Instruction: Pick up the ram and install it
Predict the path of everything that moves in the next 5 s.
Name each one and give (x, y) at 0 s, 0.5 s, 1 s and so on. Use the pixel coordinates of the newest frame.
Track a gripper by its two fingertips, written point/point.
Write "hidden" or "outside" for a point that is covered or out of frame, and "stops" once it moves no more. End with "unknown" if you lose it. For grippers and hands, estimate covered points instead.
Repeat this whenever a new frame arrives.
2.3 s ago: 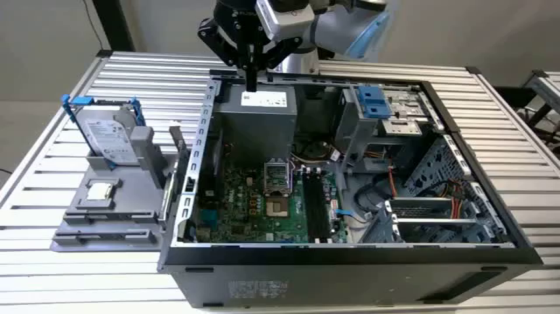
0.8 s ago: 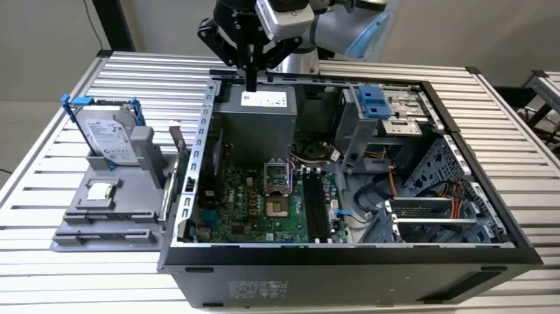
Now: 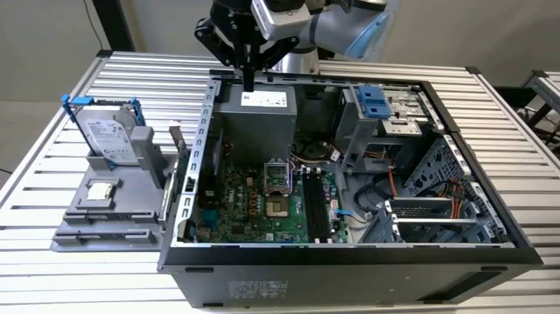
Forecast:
gripper: (249, 87)/(249, 87) (246, 87)/(246, 87) (242, 87)/(242, 87) (237, 87)/(237, 87) (232, 87)/(232, 87) (227, 86)/(227, 86) (221, 86)/(221, 86) (215, 86)/(215, 86) (209, 86)/(209, 86) (202, 86)/(202, 86) (195, 85)/(195, 85)

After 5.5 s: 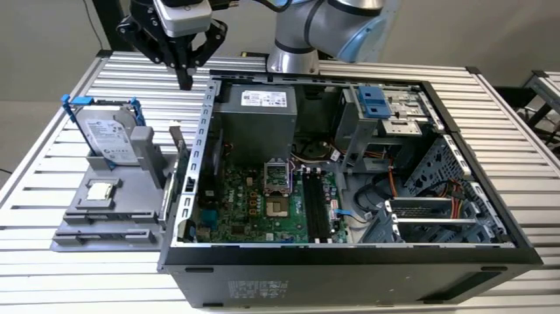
gripper: (187, 85)/(187, 85) (179, 85)/(179, 85) (171, 85)/(171, 85) (164, 84)/(164, 84) (157, 84)/(157, 84) (149, 84)/(149, 84) (142, 84)/(142, 84) (135, 84)/(135, 84) (128, 83)/(128, 83) (119, 83)/(119, 83) (111, 83)/(111, 83)

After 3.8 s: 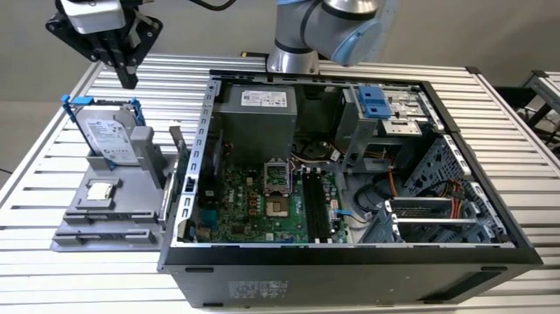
gripper: (130, 83)/(130, 83) (123, 83)/(123, 83) (114, 83)/(114, 83) (106, 83)/(106, 83) (98, 82)/(98, 82) (91, 82)/(91, 82) (84, 82)/(84, 82) (79, 82)/(79, 82) (78, 81)/(78, 81) (77, 82)/(77, 82) (75, 85)/(75, 85)

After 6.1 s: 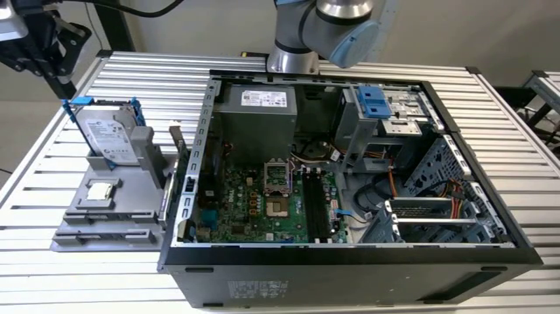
gripper: (68, 93)/(68, 93) (68, 94)/(68, 94) (65, 97)/(65, 97) (62, 102)/(62, 102) (59, 106)/(59, 106) (57, 110)/(57, 110) (53, 115)/(53, 115) (50, 119)/(50, 119) (48, 123)/(48, 123) (45, 127)/(45, 127) (43, 131)/(43, 131)

